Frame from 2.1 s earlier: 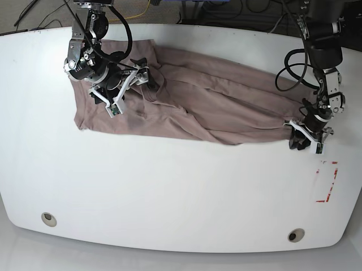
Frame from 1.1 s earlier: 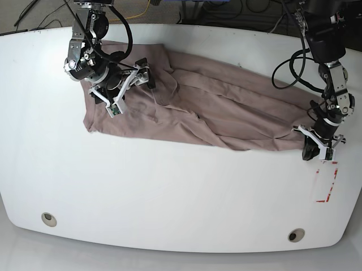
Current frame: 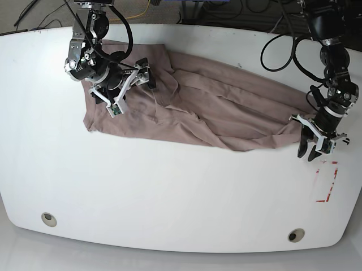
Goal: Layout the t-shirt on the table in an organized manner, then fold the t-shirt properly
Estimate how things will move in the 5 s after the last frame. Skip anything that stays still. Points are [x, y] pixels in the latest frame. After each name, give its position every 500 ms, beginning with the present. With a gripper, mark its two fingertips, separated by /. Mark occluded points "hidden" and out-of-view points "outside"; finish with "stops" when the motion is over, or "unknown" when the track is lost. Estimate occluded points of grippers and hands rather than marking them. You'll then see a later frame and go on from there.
robot's left gripper: [309, 161]/[301, 158] [326, 158]/[308, 152] [329, 139]/[312, 135] [340, 140]/[324, 139] [332, 141]/[316, 140] [331, 141]/[316, 141] [332, 139]/[317, 139] [330, 134]/[315, 135] [329, 134]/[316, 135] [324, 137]/[322, 137] [328, 147]/[327, 147]

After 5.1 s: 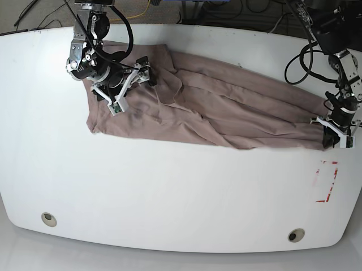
robot's left gripper: [329, 150]/[328, 150] [330, 169]/[328, 169] [319, 184]/[318, 184] [321, 169]/[320, 169] [329, 161]/[328, 161] [332, 161]/[331, 160] [332, 157]/[331, 157] stops
robot's right gripper: [153, 86]/[126, 96] [153, 87]/[127, 96] [153, 87]/[127, 96] [152, 87]/[126, 96] [152, 89]/[125, 98] [163, 115]/[136, 125] [204, 105]/[179, 121] [203, 98]/[180, 116] [191, 102]/[177, 112] [185, 105]/[177, 111] [181, 105]/[180, 106]

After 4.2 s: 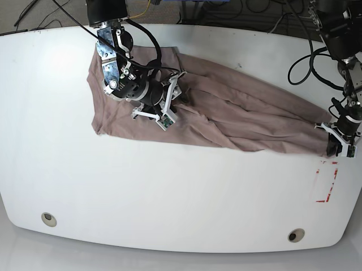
mauve t-shirt: [202, 104] [202, 103] [202, 103] [202, 101] [202, 98] [201, 95] stops
robot's left gripper: [332, 158]/[331, 157] [332, 158]/[331, 157] [331, 152]/[330, 152] [331, 152]/[330, 151] [337, 148]/[336, 148] [338, 147]/[337, 147] [335, 131]/[334, 131] [354, 132]/[328, 127] outside/[335, 152] [340, 150]/[310, 144] [317, 139]/[316, 139]
robot's right gripper: [186, 104]/[176, 112] [181, 107]/[180, 109] [180, 101]/[179, 102] [184, 91]/[183, 92] [151, 96]/[150, 97] [150, 92]/[149, 93] [155, 85]/[152, 86] [163, 78]/[139, 93] [162, 97]/[141, 110] [157, 115]/[156, 115] [160, 96]/[160, 96]

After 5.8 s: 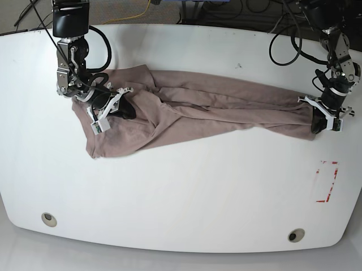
mauve t-shirt: [180, 110] [176, 115] [180, 117] [181, 117] [182, 117] [183, 117] [184, 117] stops
robot's left gripper: [316, 134]/[315, 134] [316, 135]/[316, 135] [320, 139]/[312, 137] [341, 146]/[311, 142] [330, 149]/[302, 145] [333, 138]/[303, 132] [346, 123]/[317, 118] [340, 118]/[311, 113] [338, 117]/[310, 113] [333, 110]/[309, 106] [333, 110]/[309, 107]
robot's right gripper: [130, 115]/[130, 115] [125, 121]/[125, 121] [133, 123]/[133, 123] [134, 122]/[134, 122] [134, 122]/[134, 122] [135, 122]/[134, 122] [135, 122]/[135, 122] [139, 122]/[139, 122] stops

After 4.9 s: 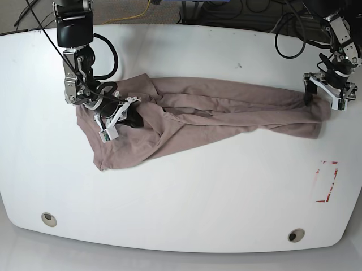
robot's left gripper: [333, 110]/[309, 107] [334, 113]/[310, 109] [328, 117]/[310, 114] [327, 117]/[310, 114] [331, 118]/[313, 115] [332, 118]/[312, 114] [336, 119]/[308, 113] [336, 111]/[309, 107] [335, 112]/[308, 108] [329, 118]/[302, 112] [323, 118]/[305, 114]

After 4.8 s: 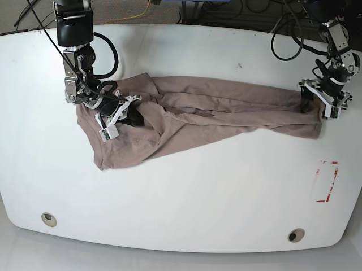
mauve t-shirt: [186, 117] [187, 116] [192, 117] [198, 119] [200, 121] stops
robot's left gripper: [323, 118]/[304, 114] [319, 117]/[310, 115] [317, 128]/[317, 128] [322, 157]/[322, 157] [309, 173]/[308, 173] [319, 163]/[319, 163] [339, 165]/[318, 164] [355, 164]/[330, 164] [351, 162]/[329, 164] [335, 167]/[313, 169] [326, 166]/[304, 171]

